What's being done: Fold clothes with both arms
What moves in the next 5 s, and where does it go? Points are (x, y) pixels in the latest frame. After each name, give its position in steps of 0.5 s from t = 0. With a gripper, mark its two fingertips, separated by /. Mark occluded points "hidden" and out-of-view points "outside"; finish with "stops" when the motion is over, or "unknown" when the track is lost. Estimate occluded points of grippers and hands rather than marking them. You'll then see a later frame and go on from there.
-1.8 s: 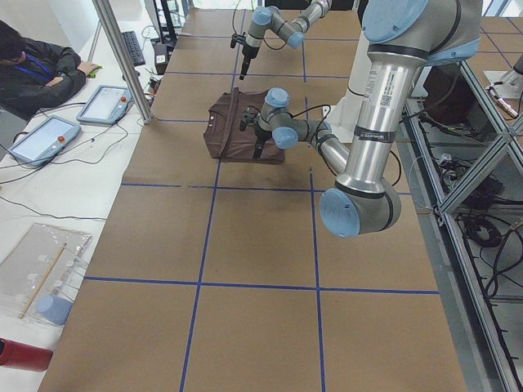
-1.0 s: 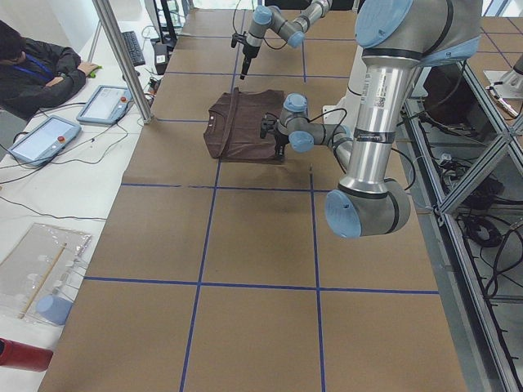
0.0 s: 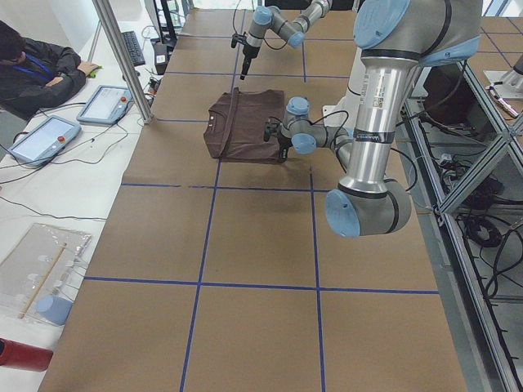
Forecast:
dark brown T-shirt: (247, 127) (246, 128) (245, 129) (240, 133) (232, 137) (225, 139) (218, 141) stops
robot's left gripper: (279, 162)/(280, 154) (283, 162)/(284, 155) (282, 158)/(282, 158) (251, 169)/(251, 168) (200, 171)/(200, 171) (170, 168)/(172, 165) (184, 163)/(192, 151) (189, 163)/(198, 148) stops
robot's right gripper: (242, 80)/(244, 70) (242, 80)/(244, 71) (242, 80)/(244, 71) (243, 80)/(245, 71) (243, 80)/(245, 71) (244, 79)/(246, 70) (241, 90)/(245, 82) (240, 104)/(244, 95) (245, 110)/(248, 103) (249, 112)/(251, 107) (249, 112)/(251, 107)

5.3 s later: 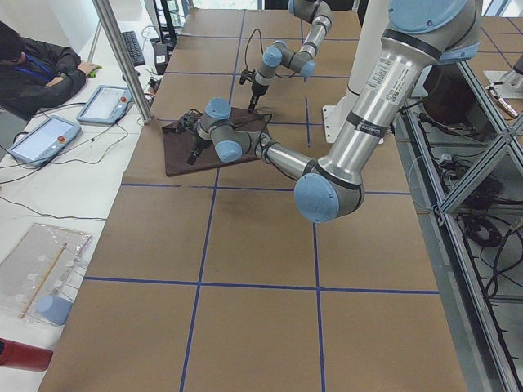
dark brown T-shirt: (216, 141) (216, 141) (216, 141) (217, 140) (220, 138) (225, 135) (242, 127) (256, 121) stops
robot's right gripper: (250, 113)/(252, 107) (250, 113)/(252, 109) (250, 113)/(252, 109) (250, 112)/(251, 109) (250, 109)/(250, 109) (259, 102)/(259, 102) (284, 97)/(284, 97) (292, 94)/(292, 93) (298, 99)/(296, 90) (301, 107)/(297, 97) (300, 107)/(298, 102)

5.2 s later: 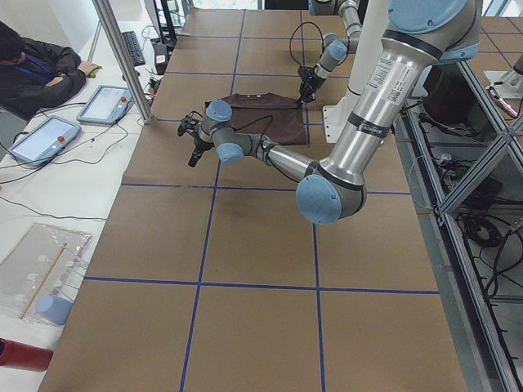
robot's left gripper: (191, 165)/(200, 150) (192, 167)/(201, 152) (192, 168)/(201, 152) (192, 168)/(201, 152) (194, 165)/(202, 149) (229, 150)/(233, 133) (281, 146)/(278, 128) (301, 142)/(297, 133) (307, 140)/(303, 131) stops
robot's right gripper: (300, 106)/(298, 102) (298, 103)/(298, 103) (296, 99)/(296, 99) (299, 97)/(299, 97) (302, 98)/(300, 92) (296, 92)/(295, 86) (286, 87)/(289, 84) stops

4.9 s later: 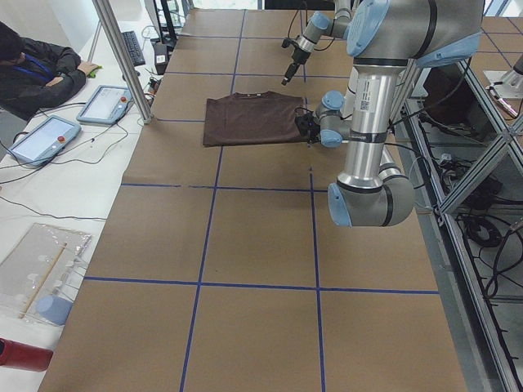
robot's right gripper: (283, 85)/(287, 82) (283, 85)/(287, 82) (283, 85)/(287, 82) (283, 85)/(287, 82) (283, 85)/(287, 82) (283, 85)/(287, 82) (283, 85)/(287, 82) (283, 86)/(287, 82) (284, 88)/(287, 84) (285, 94)/(289, 89) (289, 99)/(293, 93)

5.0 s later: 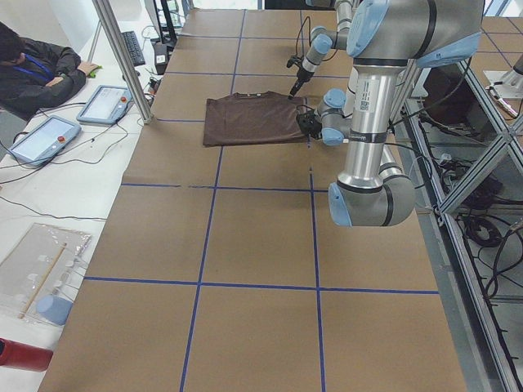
dark brown T-shirt: (256, 120) (256, 120) (256, 120) (256, 120) (256, 120) (259, 120) (266, 120) (279, 119) (275, 121) (271, 122) (268, 123)
robot's left gripper: (308, 134)/(307, 134) (308, 135)/(307, 134) (308, 135)/(307, 134) (308, 135)/(307, 134) (308, 135)/(308, 135) (308, 133)/(307, 132) (316, 113)/(316, 112) (321, 101)/(320, 101) (296, 104)/(296, 104) (275, 114)/(275, 113) (267, 124)/(267, 123)
robot's right gripper: (289, 99)/(293, 94) (292, 100)/(296, 94) (294, 101)/(298, 95) (295, 101)/(299, 96) (296, 99)/(296, 99) (296, 98)/(296, 98) (304, 85)/(304, 84) (309, 74)/(309, 74) (287, 76)/(287, 76) (266, 83)/(266, 83) (255, 93)/(255, 93)

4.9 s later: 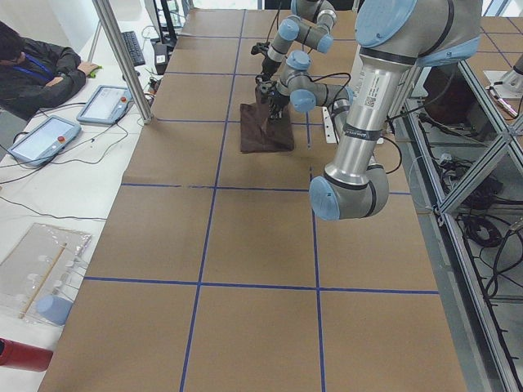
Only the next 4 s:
robot's left gripper: (269, 121)/(268, 121) (261, 130)/(260, 130) (252, 133)/(252, 132) (243, 135)/(243, 135) (241, 140)/(241, 140) (234, 146)/(235, 134) (232, 150)/(235, 134) stops
robot's right gripper: (256, 92)/(256, 92) (253, 97)/(254, 97) (251, 103)/(251, 102) (248, 101)/(248, 101) (247, 101)/(248, 100) (245, 103)/(250, 97) (255, 112)/(259, 102) (255, 116)/(257, 104) (238, 107)/(241, 94)

